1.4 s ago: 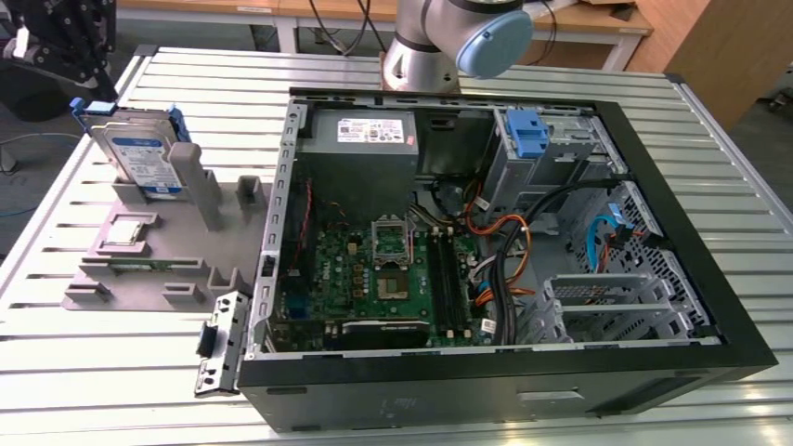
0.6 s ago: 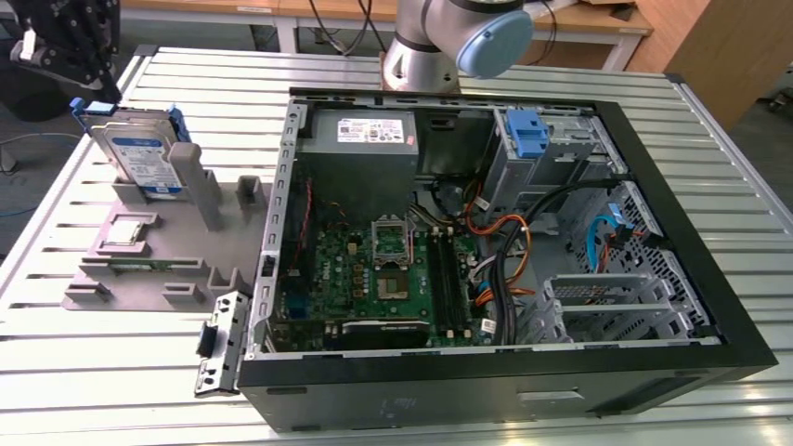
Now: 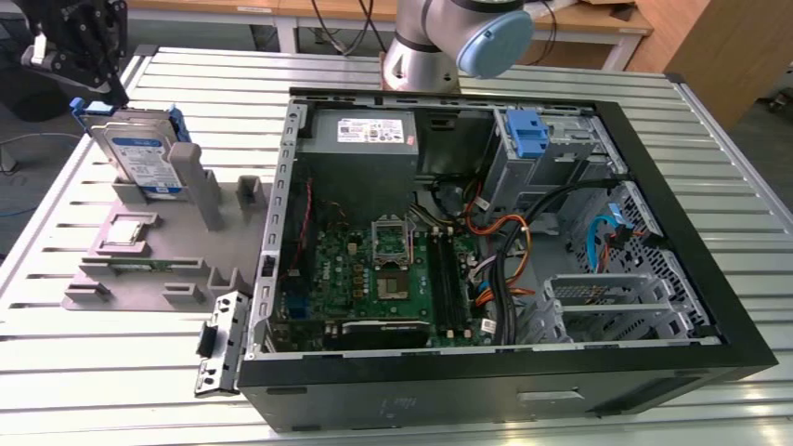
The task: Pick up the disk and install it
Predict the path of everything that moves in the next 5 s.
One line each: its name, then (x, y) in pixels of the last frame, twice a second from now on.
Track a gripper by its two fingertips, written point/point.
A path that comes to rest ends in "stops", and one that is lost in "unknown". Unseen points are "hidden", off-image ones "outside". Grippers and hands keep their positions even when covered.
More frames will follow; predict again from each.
robot gripper: (119, 107)/(121, 103) (120, 107)/(122, 104) (120, 108)/(123, 104) (120, 108)/(123, 104) (120, 108)/(123, 104) (120, 109)/(123, 105) (120, 109)/(123, 105) (117, 111)/(125, 103) (112, 116)/(127, 98) stops

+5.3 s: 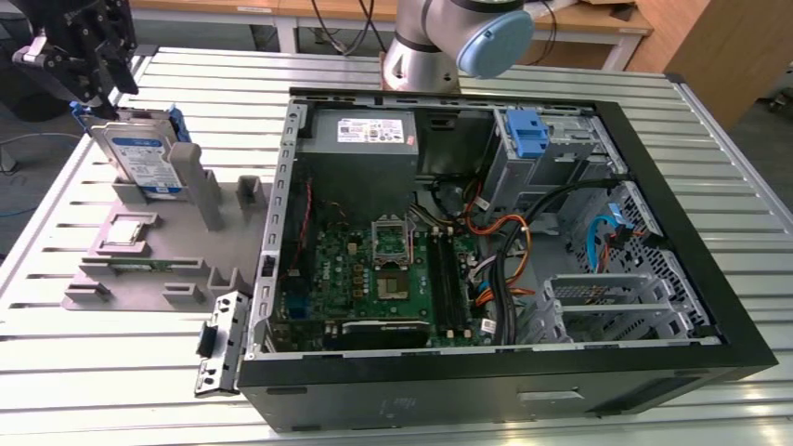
robot gripper: (108, 120)/(130, 93) (108, 120)/(130, 93) (110, 123)/(132, 96) (113, 127)/(134, 102) (118, 133)/(138, 108) (120, 137)/(140, 112) stops

